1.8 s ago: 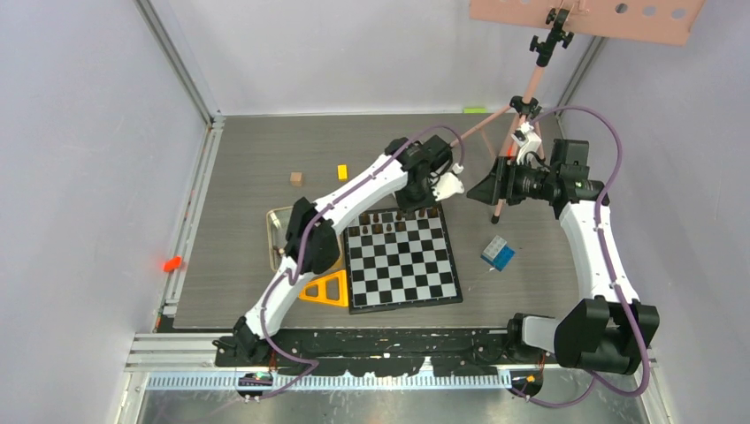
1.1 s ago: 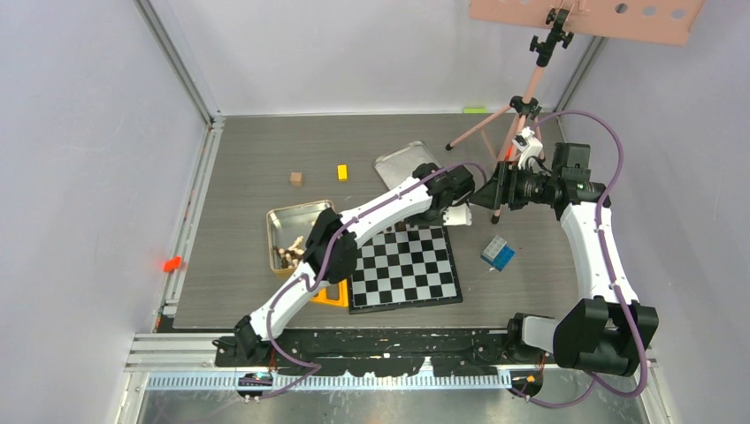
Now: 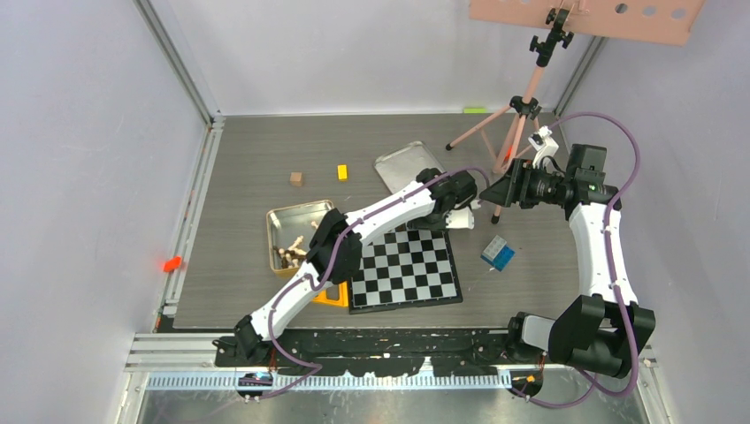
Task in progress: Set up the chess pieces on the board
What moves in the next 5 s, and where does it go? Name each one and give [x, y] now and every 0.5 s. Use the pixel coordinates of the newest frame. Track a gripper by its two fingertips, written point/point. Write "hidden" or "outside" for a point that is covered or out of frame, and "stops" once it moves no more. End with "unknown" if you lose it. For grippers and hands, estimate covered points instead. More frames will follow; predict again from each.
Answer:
robot's left gripper: [411, 217]/[411, 226] [410, 218]/[410, 225] [411, 220]/[411, 225] [411, 222]/[411, 226] [413, 223]/[413, 227] [413, 224]/[413, 228] [414, 220]/[415, 231] [402, 203]/[404, 218] [330, 199]/[337, 216] [287, 235]/[295, 246] [291, 244]/[297, 254]
robot's right gripper: [482, 195]/[496, 195] [482, 194]/[495, 194] [481, 195]/[495, 195] [482, 194]/[495, 195] [482, 194]/[495, 195] [482, 195]/[496, 195] [482, 194]/[496, 195] [489, 178]/[503, 177] [490, 168]/[503, 166] [477, 190]/[488, 191] [476, 190]/[488, 191]

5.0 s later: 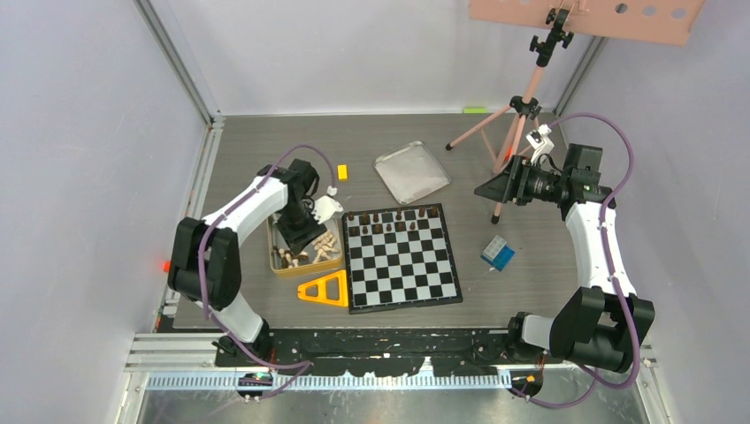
robot's left gripper: [291, 244]/[297, 254] [291, 249]/[298, 258] [294, 250]/[295, 252] [296, 235]/[299, 238] [289, 243]/[297, 252] [288, 250]/[293, 256] [294, 233]/[298, 237] [288, 237]/[300, 249] [291, 247]/[296, 252] [295, 232]/[297, 234] [331, 212]/[333, 214]

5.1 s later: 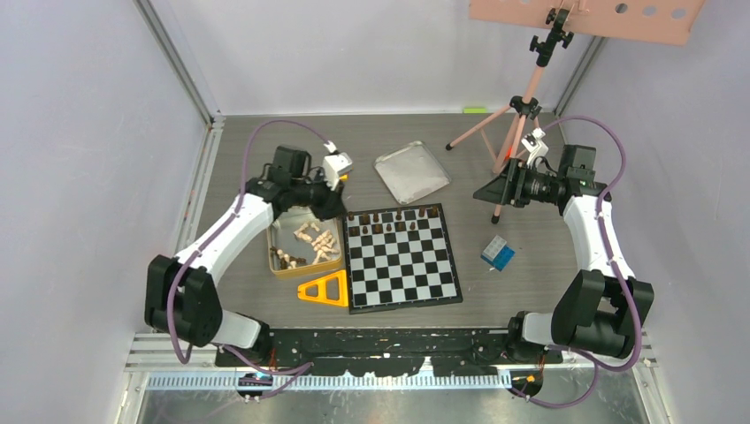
robot's left gripper: [346, 210]/[348, 213] [426, 215]/[426, 217] [436, 216]/[437, 218] [435, 217]/[436, 219] stops

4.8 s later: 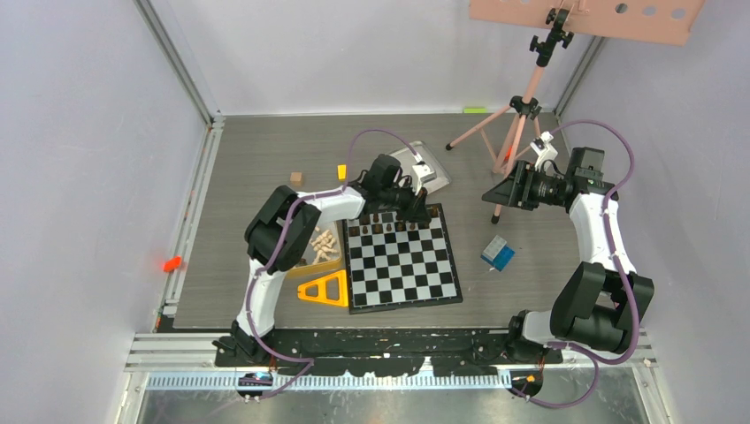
robot's left gripper: [430, 218]/[431, 220] [429, 219]/[430, 220] [427, 213]/[430, 218] [412, 198]/[416, 205] [289, 219]/[296, 227] [277, 233]/[278, 243] [277, 239]/[278, 248] [274, 245]/[274, 253] [277, 249]/[277, 253] [281, 240]/[281, 243] [307, 218]/[308, 220]
robot's right gripper: [484, 197]/[496, 199] [484, 197]/[496, 199] [484, 196]/[496, 199] [484, 196]/[496, 199] [483, 196]/[495, 199] [483, 197]/[494, 199] [483, 196]/[494, 199] [483, 196]/[494, 199] [483, 196]/[493, 199] [482, 196]/[493, 199] [462, 202]/[473, 202]

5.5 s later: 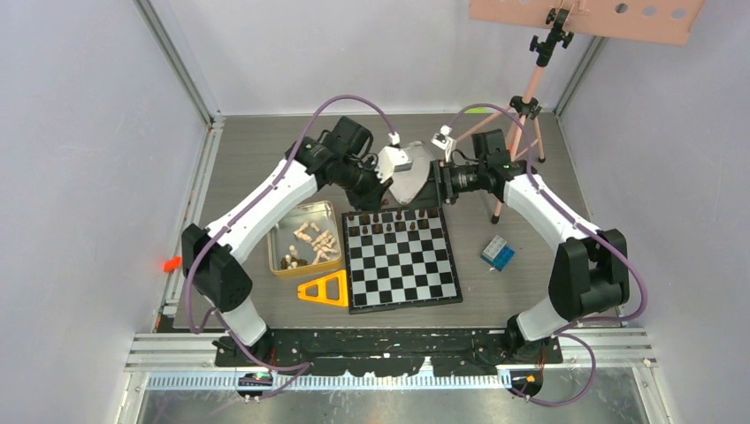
dark brown chess pawn: [386, 203] [394, 208] hidden hidden [401, 184] [402, 177] [403, 175] [405, 177] [406, 182] hidden hidden
robot's left gripper: [378, 207]/[379, 209] [391, 214]/[393, 216] [390, 212]/[391, 214] [387, 210]/[390, 216] [385, 182]/[394, 203] [404, 177]/[407, 189] [403, 176]/[405, 182] [404, 177]/[405, 180] [404, 183]/[405, 186] [415, 195]/[415, 199] [429, 228]/[429, 231]
robot's right gripper: [410, 206]/[416, 203] [395, 202]/[400, 201] [394, 207]/[396, 207] [397, 206]/[398, 206] [405, 187]/[406, 188] [404, 173]/[404, 175] [406, 173]/[406, 175] [406, 175]/[407, 176] [407, 180]/[408, 182] [454, 166]/[458, 171] [504, 170]/[509, 175]

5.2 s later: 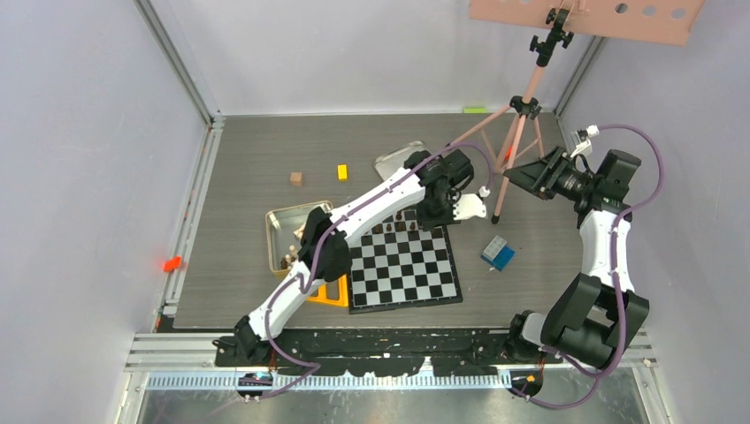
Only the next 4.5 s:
dark brown chess pawn: hidden hidden hidden hidden [434, 246] [434, 246] [435, 244] hidden [424, 224] [424, 224]
robot's left gripper: [428, 227]/[428, 230] [429, 229]/[428, 232] [430, 242]/[428, 247] [425, 232]/[419, 254] [345, 191]/[354, 215] [315, 190]/[332, 208] [314, 190]/[330, 208] [307, 192]/[325, 209] stops
robot's right gripper: [506, 172]/[511, 178] [507, 176]/[511, 181] [509, 176]/[513, 181] [508, 181]/[513, 186] [460, 214]/[472, 209] [430, 250]/[440, 238] [432, 247]/[435, 244] [431, 226]/[431, 225] [435, 223]/[436, 223] [436, 223]/[436, 222]

